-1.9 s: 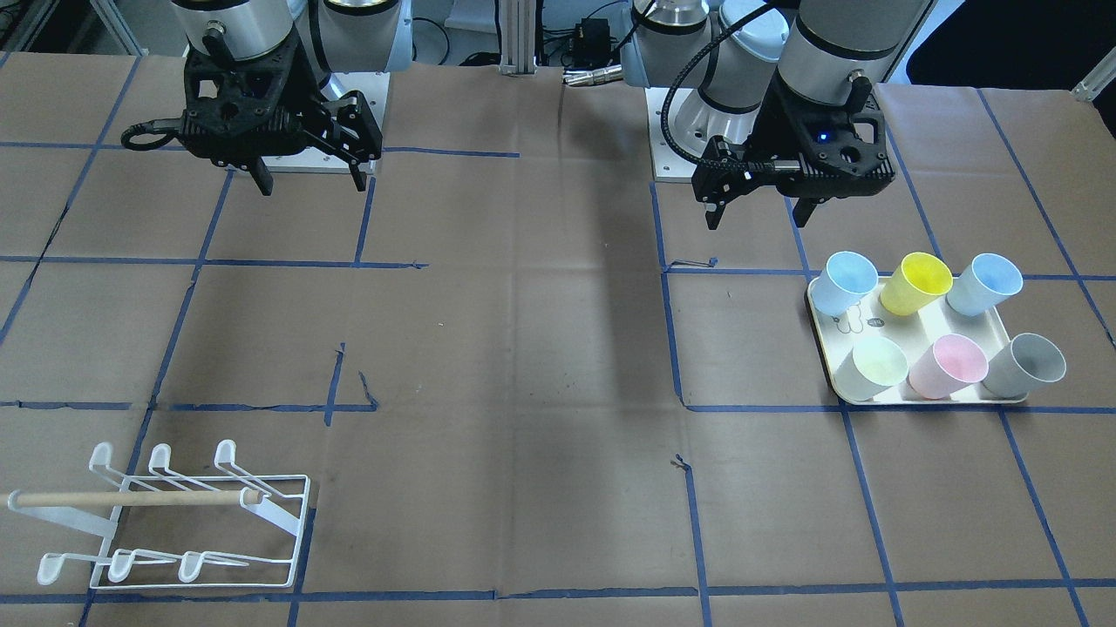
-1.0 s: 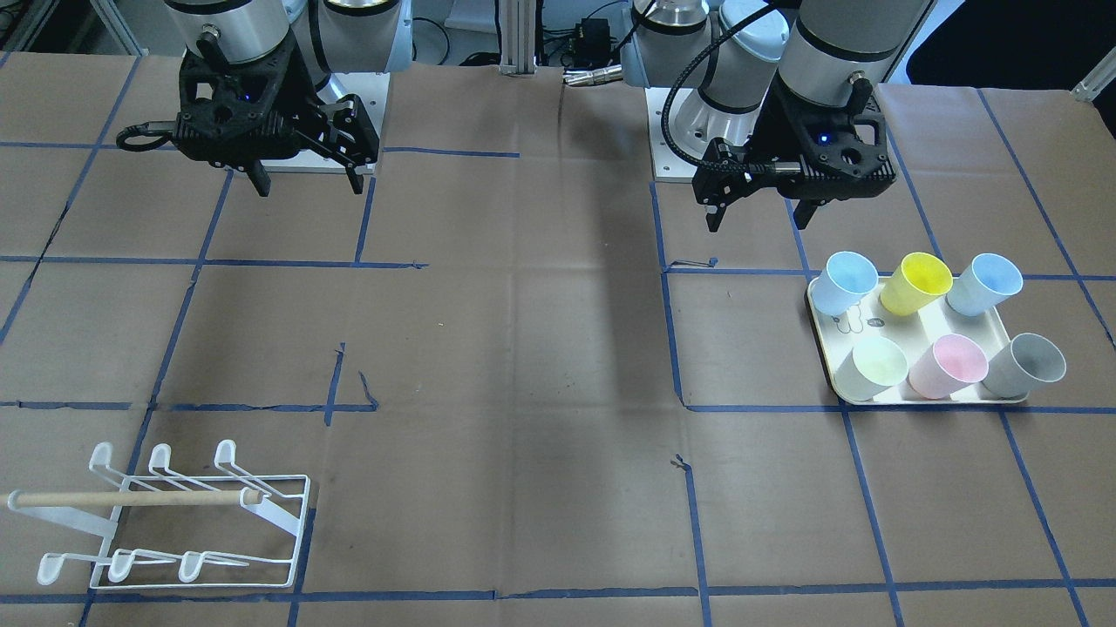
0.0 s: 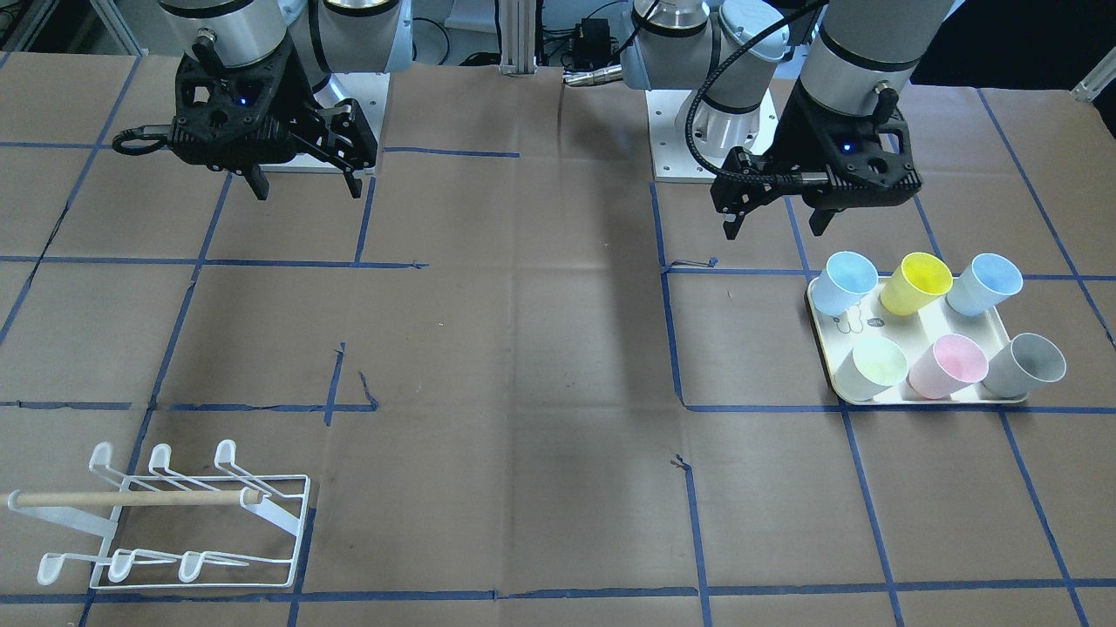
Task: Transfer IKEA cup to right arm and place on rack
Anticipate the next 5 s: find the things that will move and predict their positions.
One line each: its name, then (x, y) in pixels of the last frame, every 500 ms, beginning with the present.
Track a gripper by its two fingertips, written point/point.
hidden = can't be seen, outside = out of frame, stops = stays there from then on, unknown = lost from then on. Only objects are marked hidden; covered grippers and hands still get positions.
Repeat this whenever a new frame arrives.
white cup: (870, 369) (870, 369) (870, 369) (870, 369) (870, 369) (870, 369) (870, 369) (869, 369) (882, 365) (926, 353) (953, 355)
robot's left gripper: (812, 232)/(734, 236) (925, 250)/(852, 257) (971, 260)/(902, 268) (947, 316)/(883, 324) (904, 344)/(842, 349) (886, 352)/(826, 354) (874, 349)/(817, 352) (868, 352)/(826, 355) (855, 356)/(853, 357) (897, 346)/(895, 346) (957, 327)/(955, 327)
robot's right gripper: (355, 193)/(271, 194) (354, 194)/(270, 196) (355, 195)/(271, 197) (357, 201)/(273, 203) (355, 201)/(271, 203) (353, 201)/(269, 203) (350, 203)/(266, 204) (348, 204)/(264, 205) (354, 204)/(271, 206) (381, 249)/(304, 247) (412, 281)/(359, 284)

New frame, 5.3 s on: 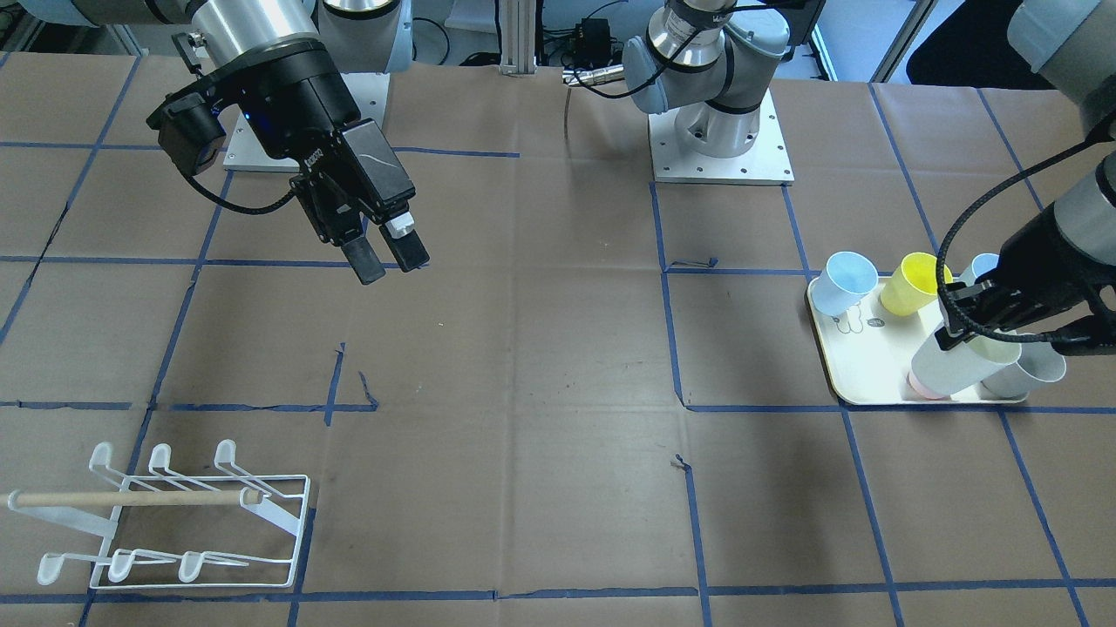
white cup: (963, 361) (838, 365) (713, 370) (600, 366) (553, 312) (542, 302) (531, 293) stops
robot's left gripper: (943, 343)/(941, 344) (833, 410)/(831, 410) (706, 384)/(704, 382) (587, 324)/(586, 322) (552, 278)/(550, 276) (534, 261)/(533, 259) stops
robot's right gripper: (417, 267)/(380, 279) (420, 239)/(415, 264) (427, 225)/(434, 251) (418, 214)/(426, 248) (419, 226)/(427, 254) (405, 251)/(418, 267) (405, 255)/(420, 268) (444, 254)/(451, 261) (455, 254)/(461, 260) (469, 265)/(472, 268) (483, 283)/(484, 283)

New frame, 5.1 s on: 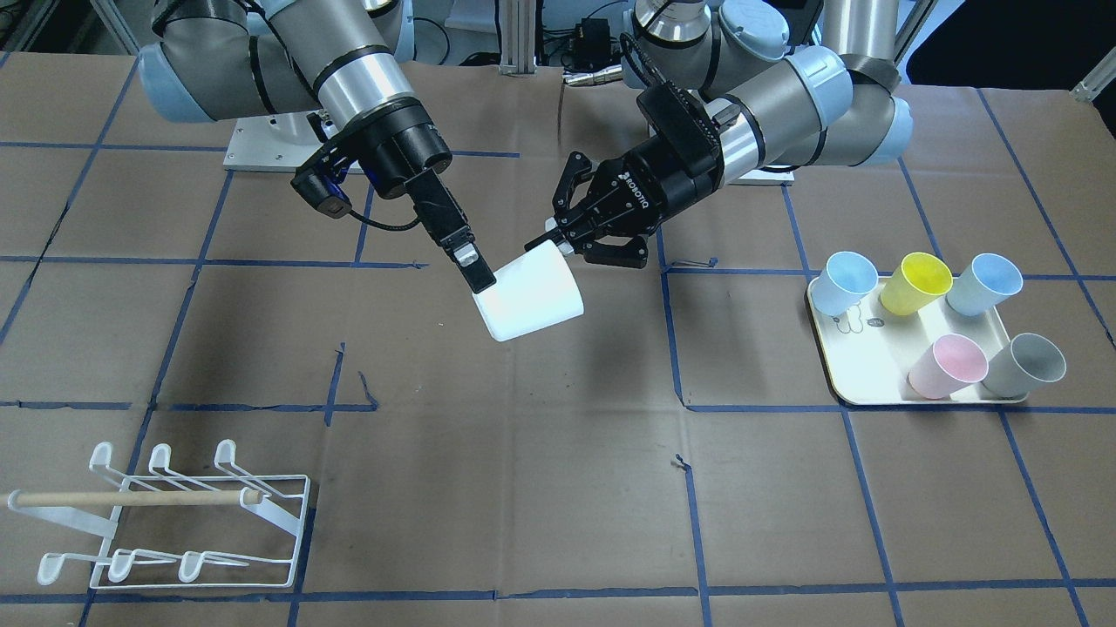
white cup: (528, 291) (528, 291) (528, 291) (528, 291) (530, 290) (498, 309) (424, 355) (310, 429) (182, 511) (130, 558) (103, 588)
robot's left gripper: (528, 258)/(527, 256) (528, 257)/(527, 255) (528, 257)/(527, 255) (528, 258)/(527, 256) (532, 264)/(524, 252) (564, 285)/(519, 215) (636, 304)/(578, 234) (755, 361)/(677, 301) (797, 407)/(705, 367) (815, 408)/(716, 388) (821, 325)/(731, 321)
robot's right gripper: (486, 288)/(487, 288) (505, 304)/(502, 301) (510, 309)/(506, 305) (515, 313)/(512, 309) (516, 312)/(512, 309) (512, 313)/(509, 311) (434, 368)/(437, 364) (292, 434)/(287, 435) (187, 525)/(141, 526) (113, 586)/(31, 588) (126, 612)/(46, 612)

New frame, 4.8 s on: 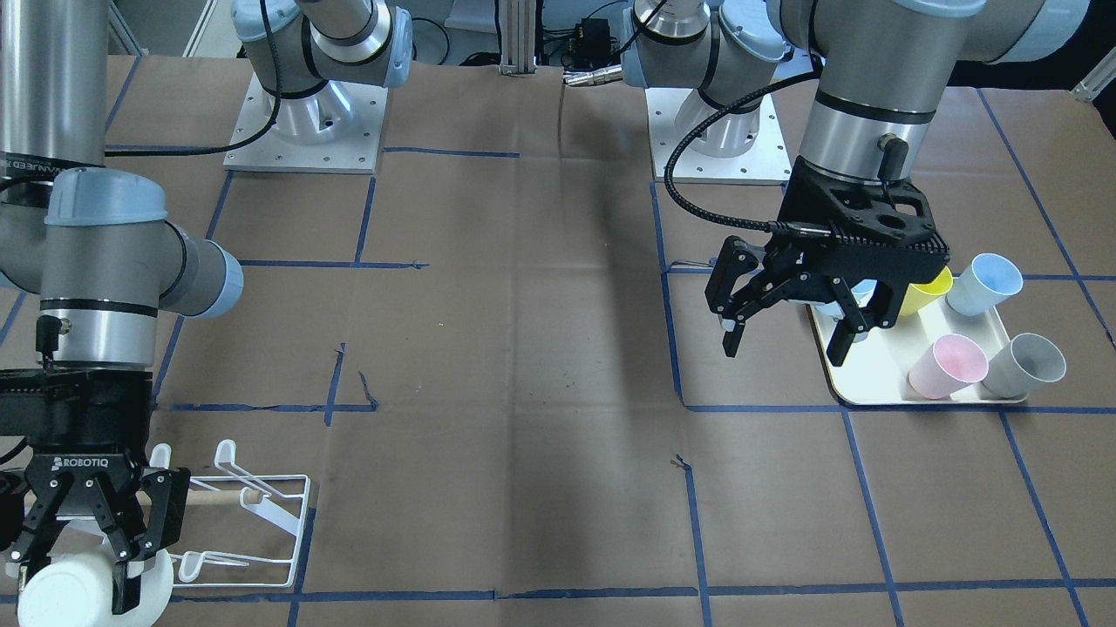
white cup: (94, 590) (124, 581) (152, 573) (176, 567) (201, 561) stops
robot's left gripper: (826, 360)/(732, 352) (809, 258)/(724, 257) (814, 240)/(733, 242) (890, 237)/(815, 247) (931, 225)/(864, 232) (923, 230)/(860, 232) (882, 253)/(825, 254) (861, 271)/(805, 272) (854, 282)/(800, 283) (845, 279)/(809, 280) (834, 278)/(833, 278)
robot's right gripper: (118, 608)/(36, 609) (149, 598)/(74, 596) (174, 585)/(103, 583) (194, 573)/(125, 571) (206, 566)/(118, 561) (202, 558)/(106, 556) (228, 493)/(133, 496) (319, 431)/(255, 443) (381, 401)/(337, 415) (390, 397)/(358, 409) (401, 392)/(384, 401)

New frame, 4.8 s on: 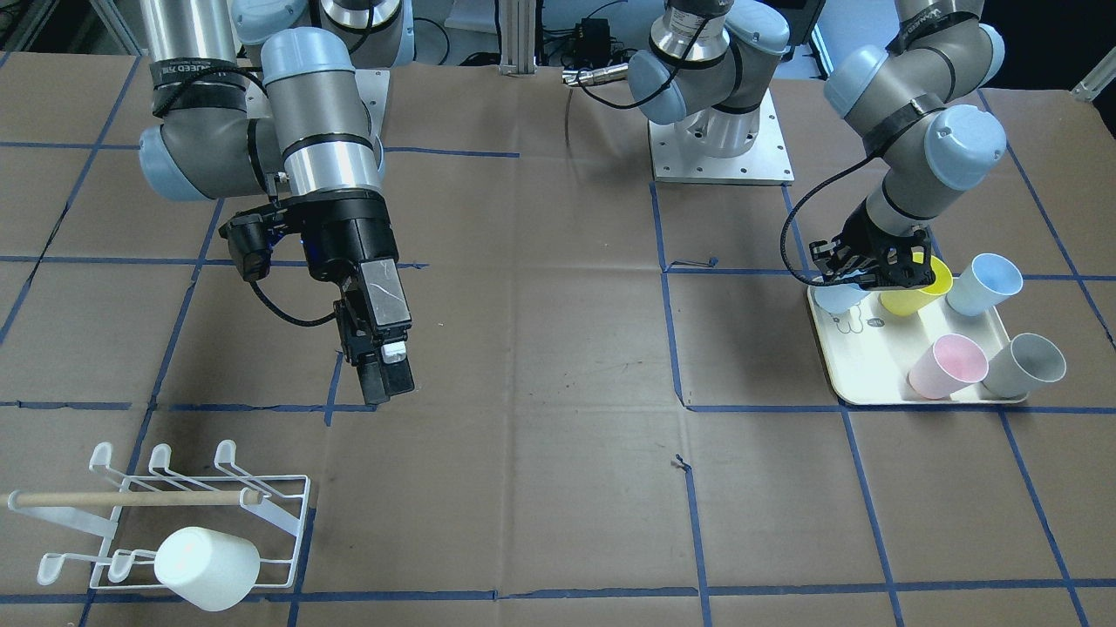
light blue cup: (844, 284) (890, 277) (899, 298) (879, 341) (859, 384) (803, 404) (702, 397) (610, 387) (566, 365) (551, 355) (549, 354)
robot's left gripper: (831, 278)/(824, 278) (862, 272)/(860, 272) (935, 246)/(933, 246) (939, 279)/(937, 279) (868, 350)/(866, 350) (782, 371)/(780, 369) (690, 358)/(688, 355) (601, 351)/(599, 348) (561, 330)/(560, 327) (545, 318)/(544, 316) (545, 317)/(544, 315)
robot's right gripper: (399, 393)/(379, 402) (403, 392)/(396, 398) (404, 391)/(406, 395) (403, 392)/(414, 393) (403, 392)/(414, 393) (412, 390)/(404, 396) (410, 390)/(408, 395) (434, 377)/(443, 380) (480, 355)/(487, 359) (502, 345)/(507, 351) (512, 351)/(516, 355)

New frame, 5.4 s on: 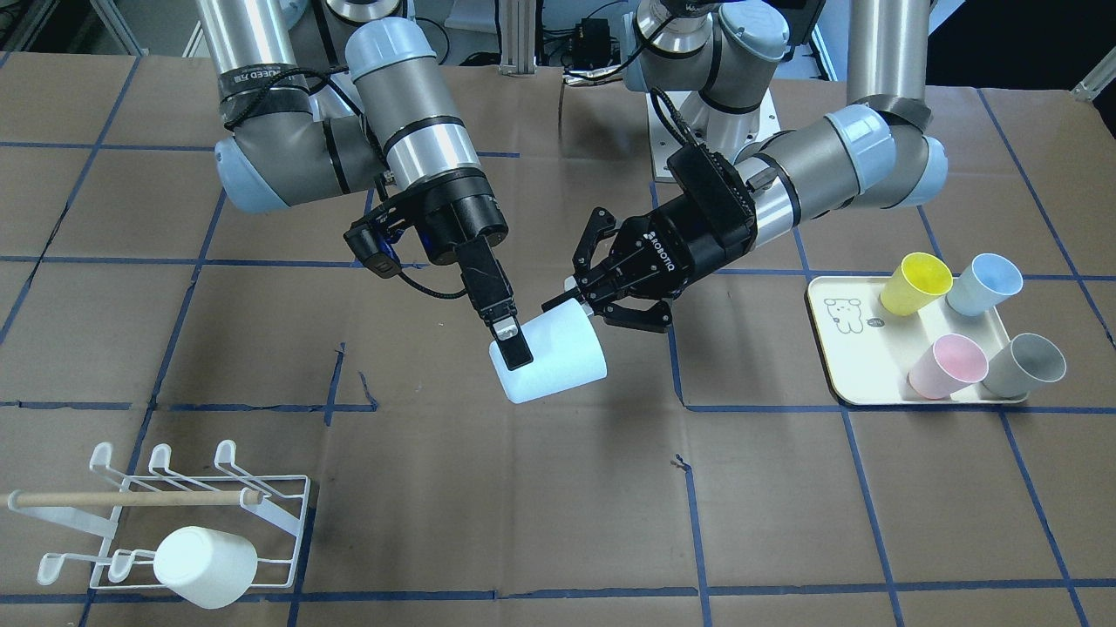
light blue cup: (549, 354) (549, 354) (553, 351) (558, 347) (562, 344) (534, 356) (493, 374) (452, 392) (431, 399) (421, 401) (412, 404)
robot's left gripper: (545, 317)/(544, 315) (546, 317)/(544, 315) (546, 316)/(544, 313) (551, 324)/(544, 311) (586, 353)/(541, 278) (667, 372)/(608, 294) (770, 408)/(697, 335) (856, 464)/(764, 416) (837, 433)/(743, 408) (847, 338)/(753, 326) (852, 271)/(759, 270)
robot's right gripper: (519, 365)/(522, 367) (523, 368)/(524, 370) (529, 373)/(529, 374) (542, 367)/(541, 368) (541, 368)/(541, 368) (544, 367)/(543, 368) (518, 381)/(520, 381) (417, 420)/(427, 419) (407, 421)/(415, 422) (398, 422)/(400, 425) (383, 427)/(377, 433)

